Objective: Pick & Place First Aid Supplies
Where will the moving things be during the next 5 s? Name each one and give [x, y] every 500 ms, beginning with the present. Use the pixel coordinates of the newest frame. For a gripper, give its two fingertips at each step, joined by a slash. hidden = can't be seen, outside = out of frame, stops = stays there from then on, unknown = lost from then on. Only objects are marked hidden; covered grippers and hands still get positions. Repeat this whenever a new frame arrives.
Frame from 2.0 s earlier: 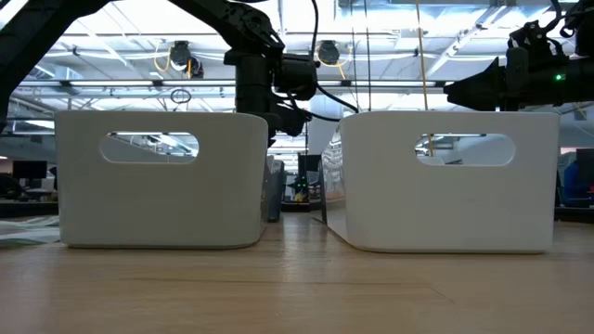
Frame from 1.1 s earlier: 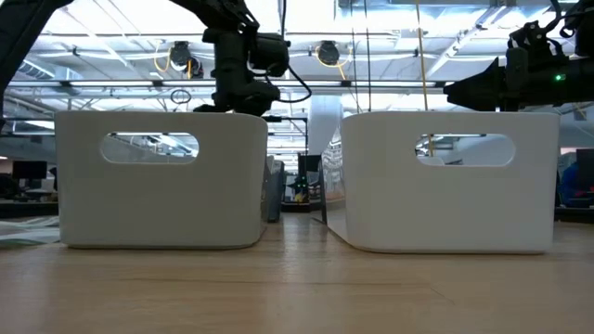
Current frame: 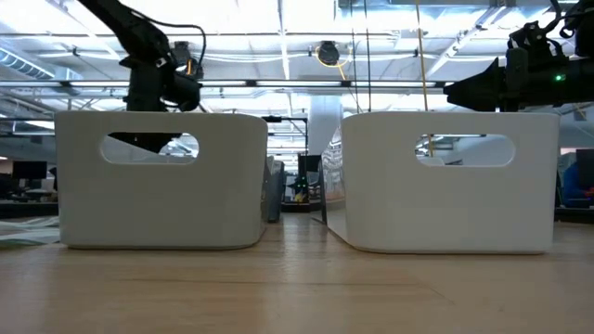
robot's left gripper: [128, 175]/[144, 175] [123, 187]/[140, 188] [118, 208]/[135, 208] [124, 213]/[136, 213] [131, 213]/[131, 213] [135, 192]/[135, 192] [124, 151]/[124, 151] [158, 142]/[158, 142] [216, 136]/[216, 136] [231, 143]/[231, 143] [231, 183]/[231, 183]

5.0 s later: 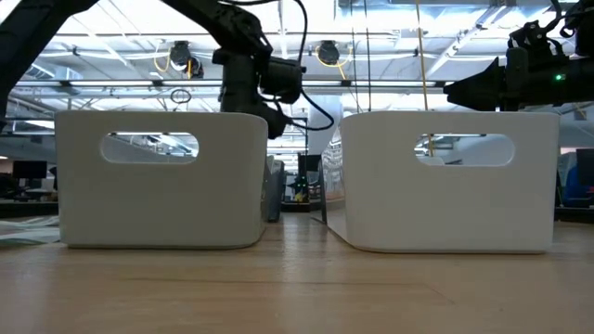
robot's left gripper: [231, 183]/[231, 183] [227, 192]/[229, 191] [224, 189]/[234, 185] [224, 159]/[236, 152] [202, 159]/[218, 154] [166, 158]/[185, 157] [158, 184]/[178, 184] [151, 213]/[168, 215] [153, 216]/[155, 216] [159, 198]/[160, 198] [150, 162]/[151, 162]

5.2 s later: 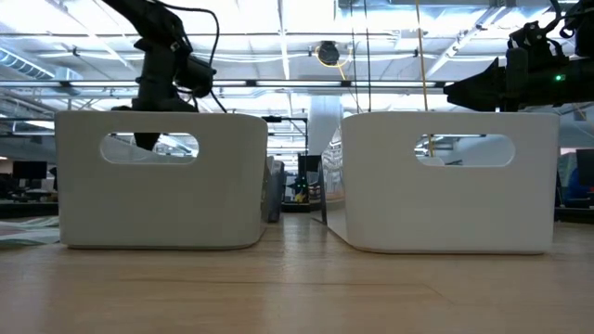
robot's left gripper: [143, 156]/[144, 156] [197, 143]/[197, 143] [234, 147]/[234, 147] [234, 185]/[234, 185] [233, 191]/[236, 190] [230, 187]/[237, 181] [233, 153]/[237, 144] [220, 158]/[230, 154] [203, 171]/[211, 168] [200, 199]/[203, 197] [203, 209]/[205, 209]

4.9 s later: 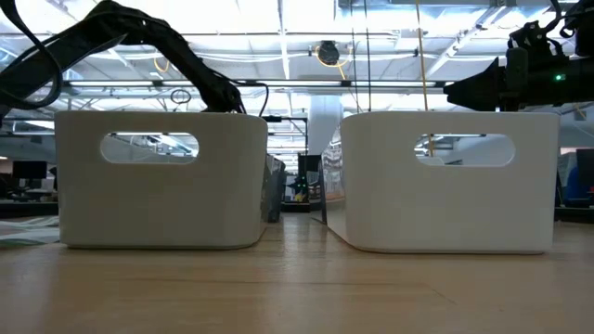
robot's left gripper: [203, 209]/[205, 209] [198, 208]/[198, 208] [201, 177]/[201, 177] [193, 155]/[194, 155] [224, 137]/[224, 137] [233, 153]/[233, 153] [242, 183]/[242, 183] [245, 183]/[248, 184] [232, 163]/[248, 159] [206, 151]/[223, 147] [178, 164]/[191, 162]

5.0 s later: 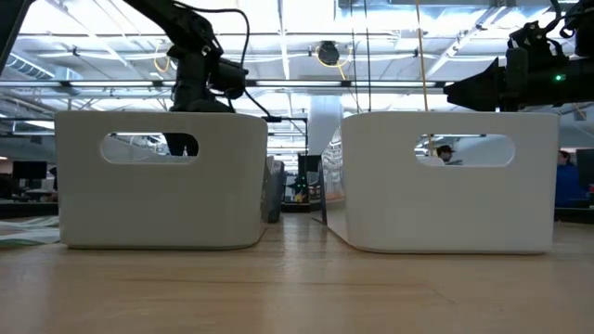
clear plastic first aid box: [243, 189] [244, 189] [254, 189] [268, 190] stops
robot's left gripper: [178, 164]/[191, 162] [187, 195]/[197, 197] [180, 212]/[188, 216] [178, 210]/[182, 213] [187, 212]/[189, 212] [177, 214]/[177, 214] [172, 177]/[172, 177] [169, 138]/[169, 138] [227, 118]/[227, 118] [253, 163]/[253, 163] [262, 185]/[263, 184]

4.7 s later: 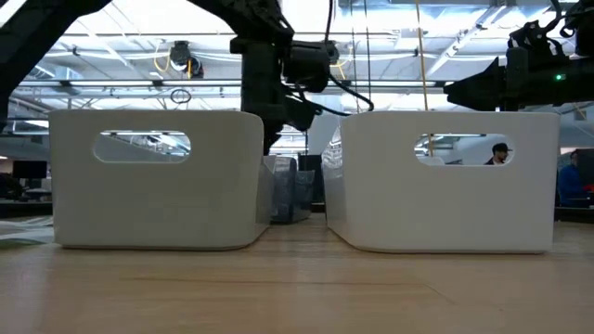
robot's left gripper: [256, 183]/[256, 183] [264, 185]/[266, 183] [258, 175]/[269, 169] [222, 143]/[245, 136] [144, 145]/[167, 138] [77, 153]/[98, 147] [69, 191]/[92, 189] [62, 213]/[82, 220] [66, 216]/[74, 219] [70, 217]/[70, 217] [76, 167]/[76, 167]

